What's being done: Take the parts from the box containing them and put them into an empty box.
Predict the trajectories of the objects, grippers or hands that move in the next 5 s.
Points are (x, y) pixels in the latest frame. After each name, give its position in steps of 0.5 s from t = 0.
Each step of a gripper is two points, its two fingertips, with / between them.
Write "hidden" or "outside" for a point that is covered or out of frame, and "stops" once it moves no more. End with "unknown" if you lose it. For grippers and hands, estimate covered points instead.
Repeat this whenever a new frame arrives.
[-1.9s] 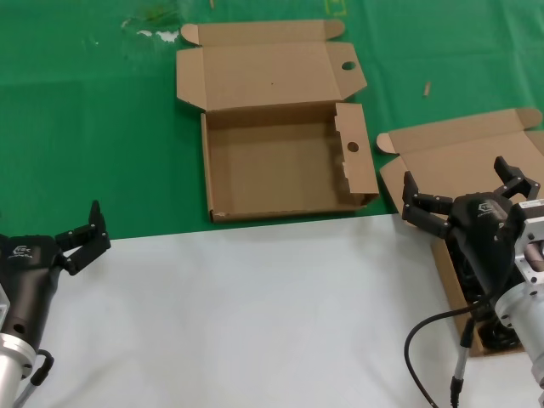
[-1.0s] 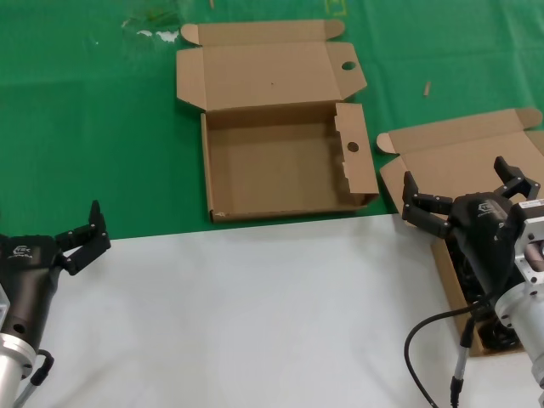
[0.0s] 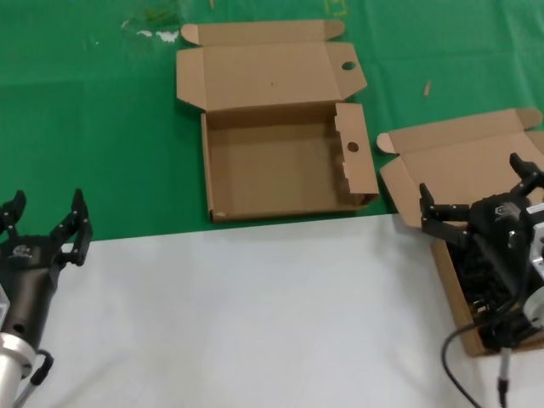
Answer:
bundled black power cord: (515, 267) (515, 267) (515, 267) (515, 267) (515, 267) (515, 267) (517, 265) (520, 239) (426, 167) (335, 145) (282, 142)
robot's left gripper: (18, 195)/(76, 194) (36, 191)/(60, 190) (44, 190)/(53, 189) stops
robot's right gripper: (422, 190)/(508, 160) (445, 254)/(500, 181) (499, 310)/(516, 222) (539, 324)/(533, 235) (540, 309)/(524, 231) outside/(532, 248) (539, 283)/(534, 261) (528, 251)/(526, 239) (425, 174)/(423, 163) (316, 143)/(315, 132) (264, 152)/(263, 142)

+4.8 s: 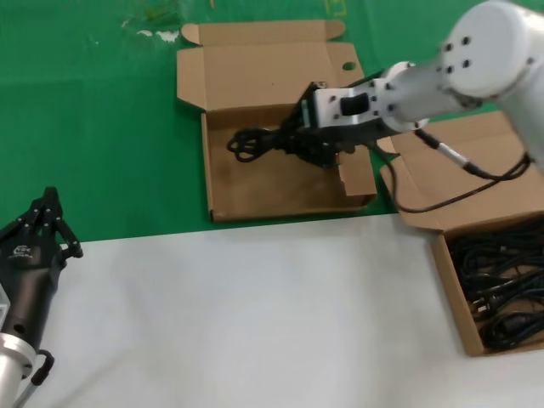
bundled black power cord: (285, 141) (278, 143) (271, 144) stops
robot's left gripper: (46, 189)/(51, 189) (46, 189)/(51, 189) (46, 189)/(51, 189) (46, 189)/(51, 189) (44, 190)/(53, 189) (37, 190)/(60, 190) (17, 195)/(76, 194) (1, 201)/(88, 199) outside/(92, 202) stops
robot's right gripper: (282, 149)/(280, 138) (261, 160)/(259, 149) (268, 161)/(265, 135) (248, 136)/(258, 84) (241, 133)/(267, 57) (239, 138)/(280, 62) (254, 139)/(312, 73) (289, 143)/(359, 93) (339, 155)/(419, 122) (396, 175)/(482, 159) (401, 177)/(487, 162)

